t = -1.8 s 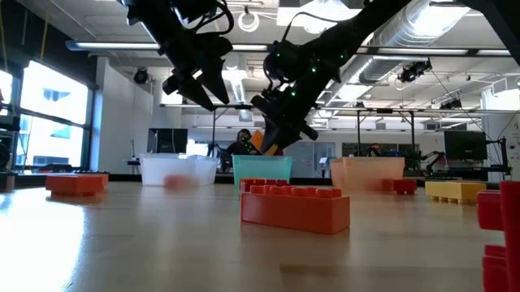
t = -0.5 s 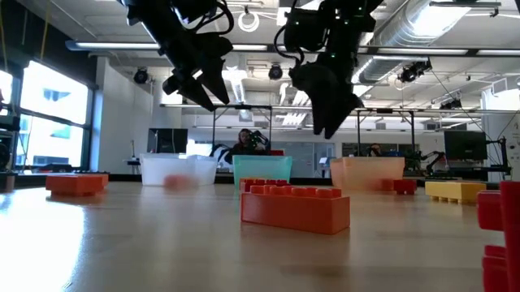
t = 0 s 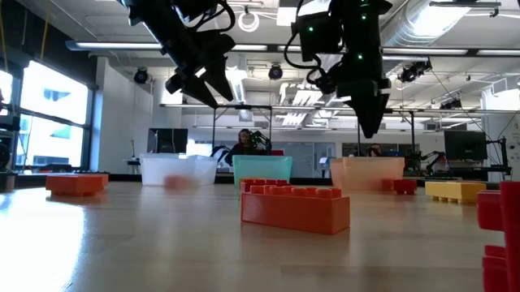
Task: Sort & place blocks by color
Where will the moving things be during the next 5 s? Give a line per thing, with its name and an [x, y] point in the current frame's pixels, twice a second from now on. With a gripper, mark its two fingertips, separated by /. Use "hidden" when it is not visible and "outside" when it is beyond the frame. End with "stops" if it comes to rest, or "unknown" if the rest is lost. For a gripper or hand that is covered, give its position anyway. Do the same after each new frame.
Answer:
red block: [405, 187] [405, 187] [405, 187] [405, 187] [406, 187] [411, 187] [417, 187] [423, 187] [423, 184] [421, 182] [356, 127]
robot's right gripper: [370, 137]/[374, 133] [391, 138]/[395, 131] [408, 156]/[416, 152] [403, 172]/[412, 170] [398, 180]/[407, 176] [401, 193]/[410, 189] [421, 194]/[427, 192] [427, 195]/[440, 189] [434, 194]/[447, 190] [424, 187]/[430, 186] [353, 132]/[359, 133]

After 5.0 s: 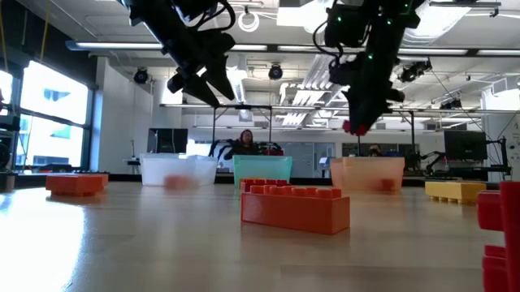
red block: [356, 127] [362, 131] [363, 156] [363, 179] stops
robot's left gripper: [220, 105]/[232, 99] [216, 109]/[228, 102] [218, 108]/[229, 100] [207, 115]/[217, 106] [196, 120]/[205, 113] [176, 126]/[181, 122] [134, 139]/[122, 136] [114, 134]/[87, 129] [112, 134]/[80, 128] [101, 166]/[67, 163] [100, 187]/[67, 189]
robot's right gripper: [353, 132]/[359, 133] [359, 137]/[365, 136] [361, 162]/[367, 161] [360, 166]/[367, 164] [359, 166]/[369, 163] [357, 163]/[367, 161] [350, 138]/[361, 138] stops

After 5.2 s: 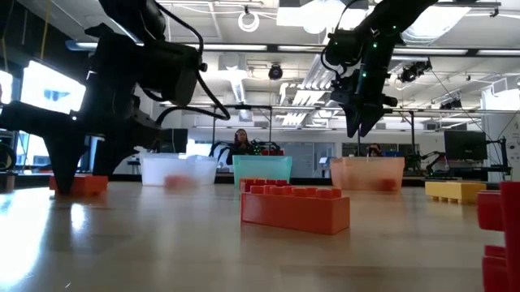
orange block: [78, 186] [79, 182] [140, 146] [173, 133] [179, 131] [174, 137] [172, 140] [172, 145] [169, 177] stops
robot's left gripper: [97, 190]/[69, 193] [90, 188]/[76, 188] [150, 148]/[145, 149] [176, 135]/[178, 136] [181, 133]/[186, 132] [172, 140]/[178, 139] [169, 142]/[176, 141] [171, 142]/[179, 140] [172, 141]/[184, 138] [174, 137]/[186, 135] [174, 137]/[186, 135]
robot's right gripper: [350, 138]/[361, 137] [348, 138]/[359, 139] [340, 134]/[352, 138] [336, 128]/[347, 135] [335, 121]/[349, 131] [337, 115]/[355, 126] [363, 114]/[388, 124] [404, 113]/[430, 121] [430, 120]/[456, 121] [452, 127]/[475, 122] [450, 166]/[476, 163]

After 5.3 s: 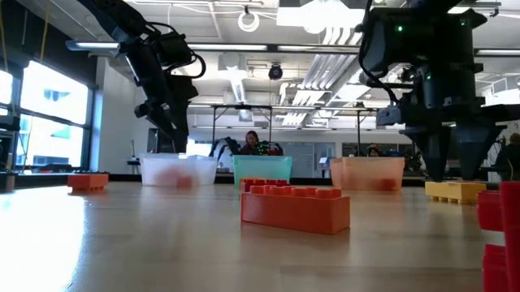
yellow block: [455, 192] [455, 192] [399, 167] [331, 129] [305, 96] [280, 63] [259, 34] [256, 24] [257, 27] [254, 60] [251, 98]
robot's left gripper: [174, 137]/[186, 135] [174, 137]/[186, 135] [176, 137]/[187, 134] [194, 131]/[201, 119] [226, 96]/[228, 72] [250, 59]/[250, 27] [260, 44]/[259, 11] [263, 34]/[260, 3] [263, 27]/[262, 12] [257, 61]/[259, 49] [248, 92]/[252, 86]
robot's right gripper: [440, 181]/[468, 179] [451, 200]/[473, 200] [390, 172]/[405, 176] [317, 127]/[329, 136] [275, 82]/[283, 94] [256, 47]/[261, 60] [250, 26]/[254, 41] [248, 13]/[251, 28] [247, 10]/[252, 31] [250, 35]/[262, 68] [260, 72]/[276, 98]

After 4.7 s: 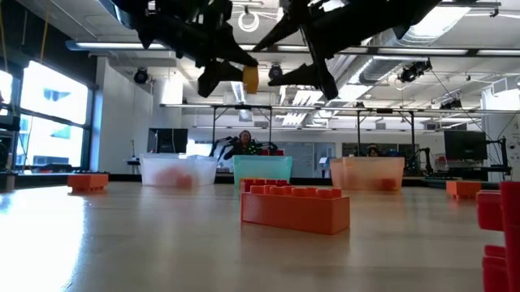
yellow block: [251, 79] [251, 112] [250, 144] hidden hidden hidden hidden hidden hidden hidden hidden
robot's left gripper: [253, 77]/[255, 68] [246, 112]/[251, 107] [250, 138]/[256, 134] [248, 141]/[253, 138] [246, 143]/[255, 137] [244, 112]/[253, 103] [222, 77]/[229, 64] [199, 79]/[205, 66] [196, 81]/[203, 69] stops
robot's right gripper: [254, 51]/[267, 82] [262, 78]/[278, 102] [265, 84]/[280, 106] [265, 86]/[281, 108] [265, 84]/[279, 107] [266, 80]/[274, 101] [269, 88]/[273, 106] [270, 117]/[269, 132] [272, 167]/[269, 175] [274, 188]/[272, 192] [275, 191]/[274, 193]

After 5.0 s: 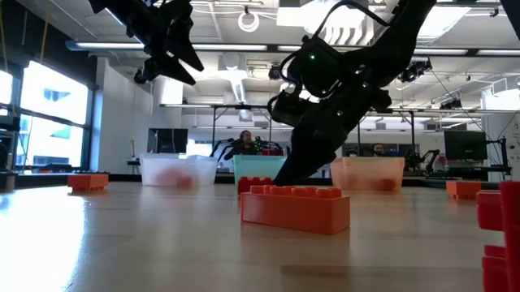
red block: [262, 187] [263, 187] [278, 143] [309, 112] [349, 121] [368, 143] [372, 149] [372, 167] [372, 179] stops
robot's left gripper: [195, 83]/[202, 71] [189, 88]/[197, 77] [180, 94]/[188, 85] [177, 96]/[185, 89] [176, 97]/[185, 90] [177, 95]/[187, 89] [183, 91]/[193, 84] [189, 88]/[198, 78] [189, 88]/[201, 72] [209, 61]/[209, 41] [217, 21]/outside
robot's right gripper: [275, 191]/[274, 193] [278, 189]/[279, 192] [286, 143]/[291, 146] [309, 110]/[317, 112] [354, 125]/[363, 124] [370, 144]/[379, 144] [371, 148]/[380, 150] [365, 146]/[379, 147] [341, 119]/[355, 123] [316, 87]/[331, 96] [309, 72]/[325, 84]

